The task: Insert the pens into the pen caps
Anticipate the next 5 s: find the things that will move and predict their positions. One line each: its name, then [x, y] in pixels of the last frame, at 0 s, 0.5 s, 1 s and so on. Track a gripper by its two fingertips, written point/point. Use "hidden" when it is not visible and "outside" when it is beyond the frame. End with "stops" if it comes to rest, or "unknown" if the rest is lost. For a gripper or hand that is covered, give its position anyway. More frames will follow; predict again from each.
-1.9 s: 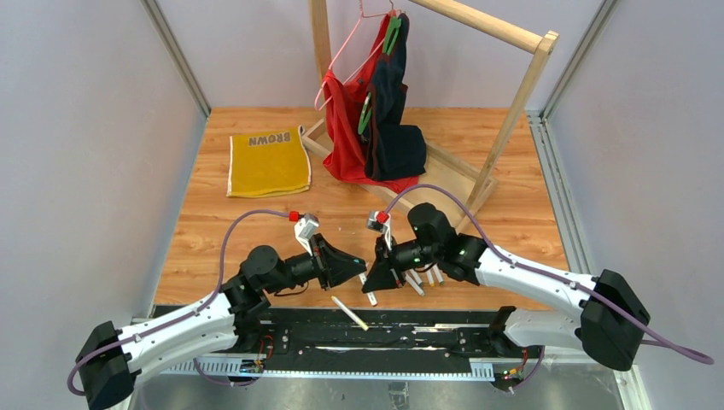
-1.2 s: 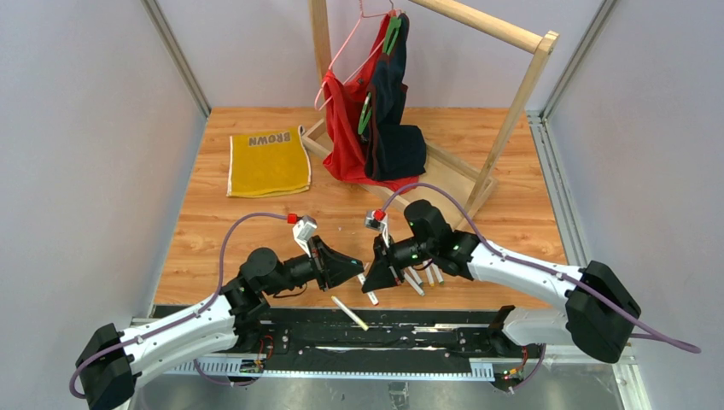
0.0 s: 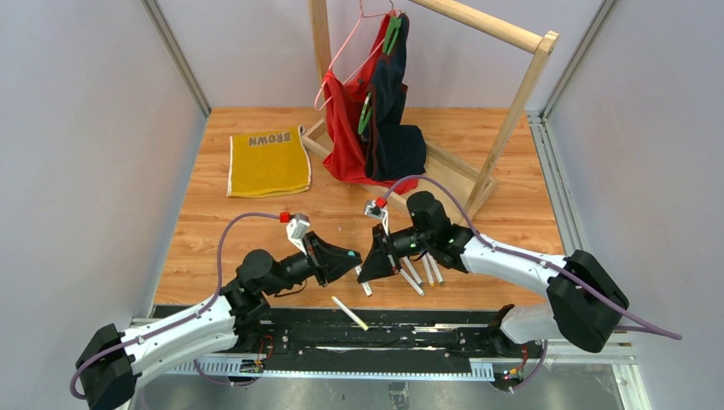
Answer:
white pen with teal cap: [360, 274] [359, 246] [368, 229] [359, 233] [355, 241] [353, 241] [353, 234] [348, 235] [357, 260] [359, 270] [360, 271]
robot's left gripper: [362, 261]/[363, 263] [360, 243]/[374, 268] [356, 256]/[368, 279] [364, 259]/[370, 270] [359, 255]/[367, 266] [362, 252]/[368, 261] [368, 248]/[370, 251] [365, 250]/[366, 252] [367, 277]/[368, 280] [369, 284]/[369, 288] [369, 286]/[369, 289]
robot's right gripper: [357, 273]/[357, 272] [356, 249]/[356, 248] [363, 233]/[364, 232] [354, 240]/[354, 238] [351, 247]/[352, 246] [350, 247]/[350, 245] [348, 242]/[349, 241] [358, 254]/[364, 242] [381, 257]/[385, 241] [367, 253]/[369, 238] [358, 256]/[358, 245]

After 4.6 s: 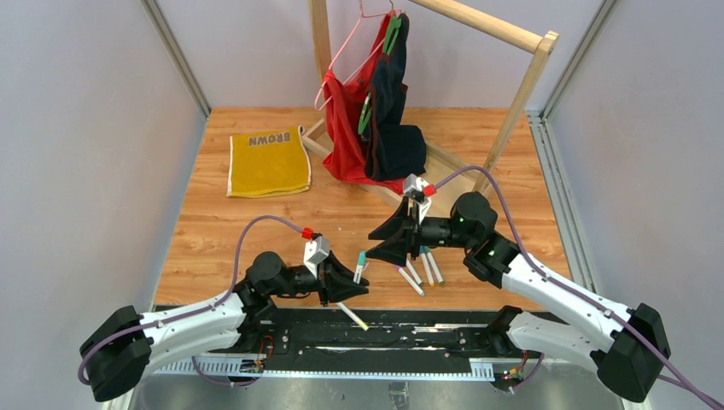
white pen with teal cap: [359, 271] [360, 271] [360, 271] [359, 273] [355, 278] [354, 283] [354, 286] [352, 286] [350, 285] stops
robot's left gripper: [369, 285]/[369, 288] [369, 286]/[369, 289] [369, 286]/[369, 289] [367, 288]/[367, 291] [365, 294]/[365, 297] [362, 298]/[362, 301] [361, 302]/[361, 304] [359, 300]/[359, 303] [355, 298]/[355, 300] stops
robot's right gripper: [366, 252]/[368, 237] [357, 257]/[357, 247] [355, 256]/[355, 253] [354, 258]/[354, 255] [351, 264]/[351, 261] [353, 269]/[353, 267] [353, 272]/[353, 270] [350, 271]/[350, 269] [349, 271]/[350, 269] [346, 273]/[347, 271] [344, 273]/[344, 271]

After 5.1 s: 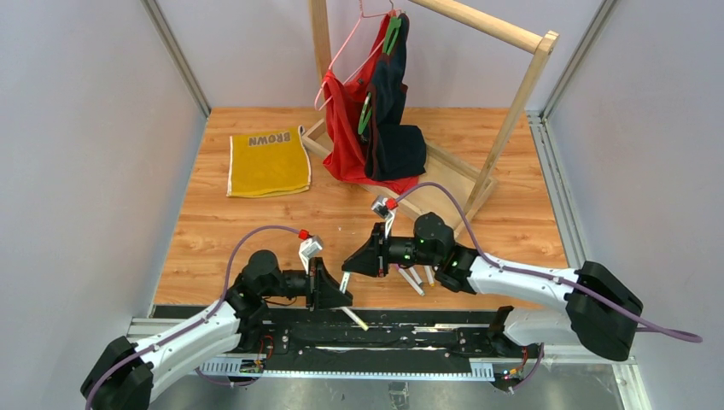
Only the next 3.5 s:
white pen with teal cap: [345, 281] [362, 291] [397, 286] [393, 281] [386, 281] stops
robot's left gripper: [352, 294]/[352, 296] [345, 250]/[352, 270] [295, 232]/[322, 238] [284, 237]/[313, 240] [285, 237]/[314, 240] [258, 223]/[285, 213] [227, 221]/[255, 207] [226, 215]/[255, 203]
robot's right gripper: [343, 273]/[344, 271] [366, 284]/[368, 282] [395, 280]/[397, 277] [381, 269]/[384, 265] [378, 256]/[390, 244] [437, 224]/[453, 219] [484, 219]/[505, 223] [492, 217]/[513, 221]

